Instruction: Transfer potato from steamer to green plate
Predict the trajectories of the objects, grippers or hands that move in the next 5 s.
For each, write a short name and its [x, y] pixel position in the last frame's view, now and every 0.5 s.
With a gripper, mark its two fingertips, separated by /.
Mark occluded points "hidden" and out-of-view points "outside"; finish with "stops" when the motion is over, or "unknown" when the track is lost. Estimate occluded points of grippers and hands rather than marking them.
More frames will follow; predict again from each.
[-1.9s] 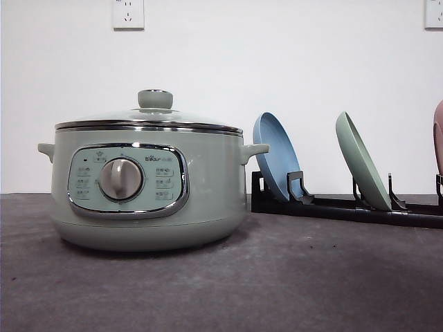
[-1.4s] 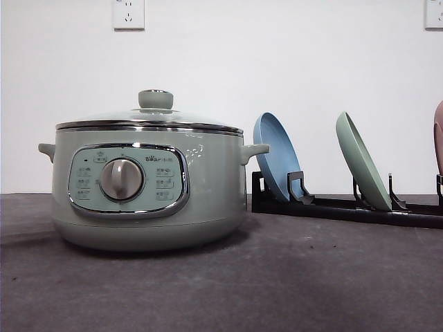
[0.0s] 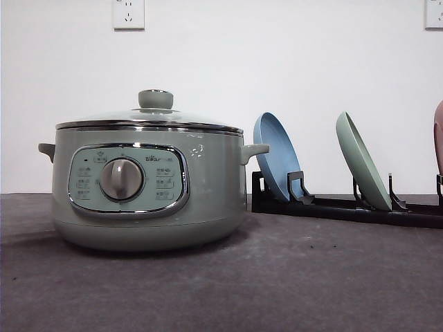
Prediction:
green plate: [364, 162] [364, 162] [364, 162] [364, 162] [364, 162] [364, 162] [364, 162] [363, 149] [362, 121] [372, 39] [388, 12]
right gripper: outside outside outside [336, 23]/[377, 58] [311, 88]/[360, 107] [325, 109]/[359, 122] [336, 115]/[351, 120] [337, 104]/[347, 105] [337, 78]/[345, 77] [343, 0]/[352, 0] [355, 0]/[366, 0]

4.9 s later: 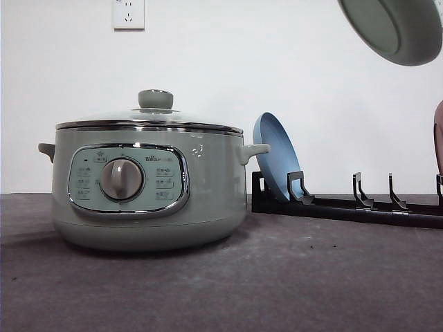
green plate: [390, 15] [395, 58] [412, 144] [403, 207] [383, 258] [369, 269] stops
left gripper: outside outside outside outside outside outside outside outside outside [69, 3]/[111, 0] [86, 27]/[126, 25]
right gripper: [356, 0]/[367, 0] [365, 41]/[376, 39] [385, 111]/[396, 104] [372, 194]/[383, 185] [350, 270]/[361, 258] [312, 275]/[339, 248] [275, 149]/[322, 134] [259, 0]/[304, 30] outside outside outside

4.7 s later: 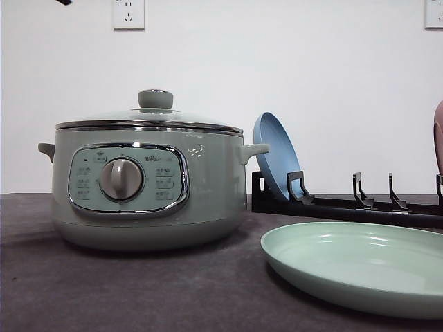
glass steamer lid: [150, 116] [150, 116] [150, 116] [151, 108] [152, 82] [153, 56] [109, 62] [38, 70] [11, 72] [1, 73] [1, 73]
left gripper: [69, 3]/[111, 0] [97, 43]/[136, 41] [125, 83]/[160, 82] [141, 97]/[175, 97] [140, 67]/[175, 67] [139, 37]/[175, 37] [98, 43]/[133, 43] [32, 53]/[65, 54] [8, 55]/[35, 57] [0, 56]/[21, 57] [0, 56]/[21, 57]
right gripper: outside outside outside outside outside outside outside outside outside [210, 9]/[245, 53] [174, 78]/[212, 107]

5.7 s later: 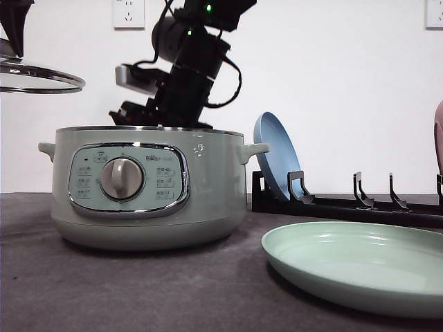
orange-brown potato: hidden hidden hidden [267, 23] [399, 3] [424, 114] [402, 221] [391, 247] stops
right gripper: [125, 174]/[166, 183] [141, 174]/[164, 177] [164, 116]/[192, 116] [248, 30]/[278, 26] [386, 4]/[411, 3] [401, 126]/[433, 111] [369, 231]/[413, 216] [351, 246]/[401, 233] [331, 169]/[399, 180] [363, 17]/[431, 48] outside

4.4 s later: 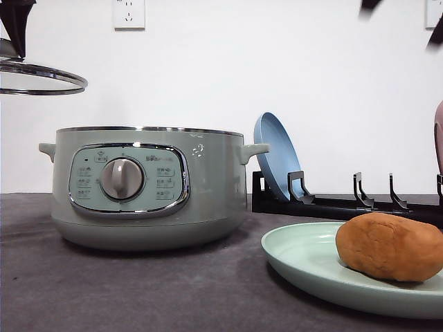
glass steamer lid: [1, 73] [1, 73] [3, 73] [35, 70] [121, 62] [150, 77] [149, 106] [152, 111] [150, 113] stops
left gripper: [0, 57]/[23, 59] [0, 57]/[24, 59] [0, 56]/[25, 58] [27, 53]/[62, 53] [107, 39]/[143, 39] [135, 54]/[174, 53] [140, 91]/[175, 92] [143, 100]/[177, 99] [141, 104]/[175, 104] stops

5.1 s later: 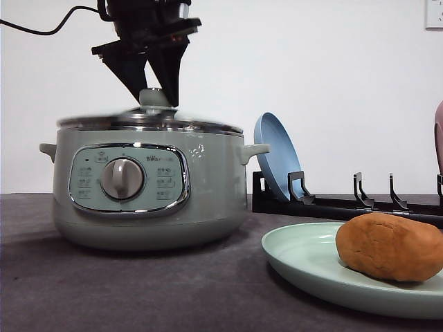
left gripper: [143, 107]/[176, 107] [143, 109]/[176, 109] [128, 89]/[177, 84] [114, 56]/[168, 44] outside outside outside outside outside outside outside

